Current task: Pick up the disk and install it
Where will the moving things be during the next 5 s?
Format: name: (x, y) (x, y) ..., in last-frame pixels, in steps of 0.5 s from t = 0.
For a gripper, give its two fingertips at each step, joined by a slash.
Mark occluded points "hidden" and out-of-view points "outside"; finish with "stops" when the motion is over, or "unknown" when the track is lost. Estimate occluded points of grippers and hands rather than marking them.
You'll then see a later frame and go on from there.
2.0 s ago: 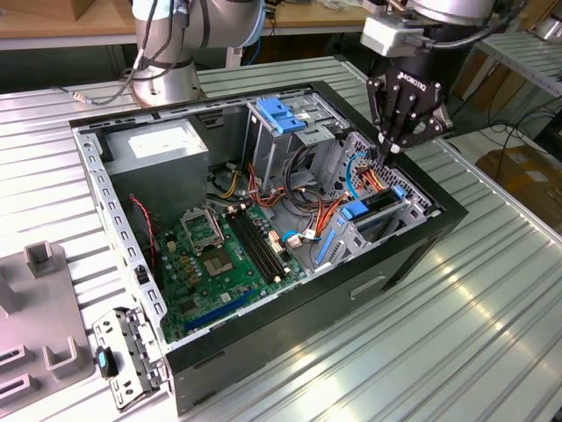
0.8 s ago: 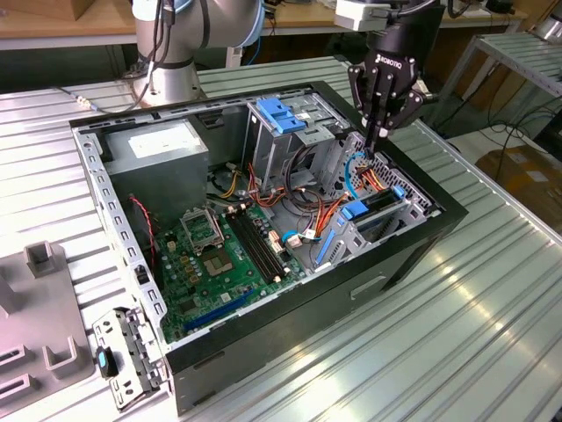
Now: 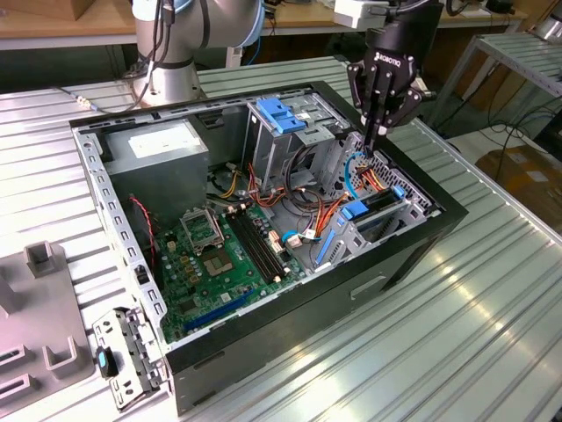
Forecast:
gripper: (370, 142)/(377, 147) (370, 140)/(377, 145) (369, 140)/(375, 145) (367, 147)/(373, 151) (370, 150)/(370, 150) (368, 149)/(373, 152) (365, 148)/(375, 154) (368, 153)/(371, 155) (368, 154)/(371, 156) (368, 157)/(371, 159) (373, 164)/(376, 166)

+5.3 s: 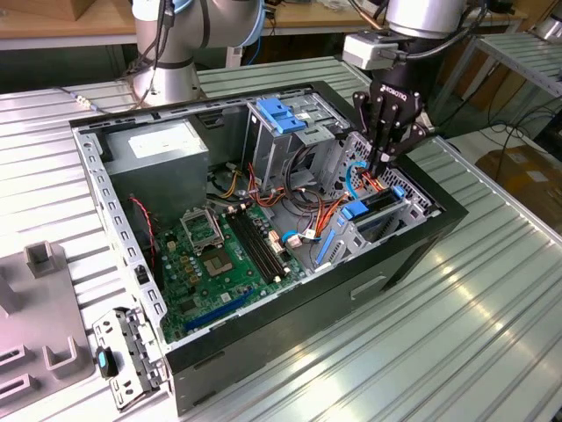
gripper: (375, 168)/(378, 170) (375, 170)/(378, 172) (374, 171)/(377, 173) (374, 173)/(377, 176) (375, 177)/(378, 180) (378, 182)/(381, 184) (380, 185)/(383, 188) (378, 184)/(380, 188) stops

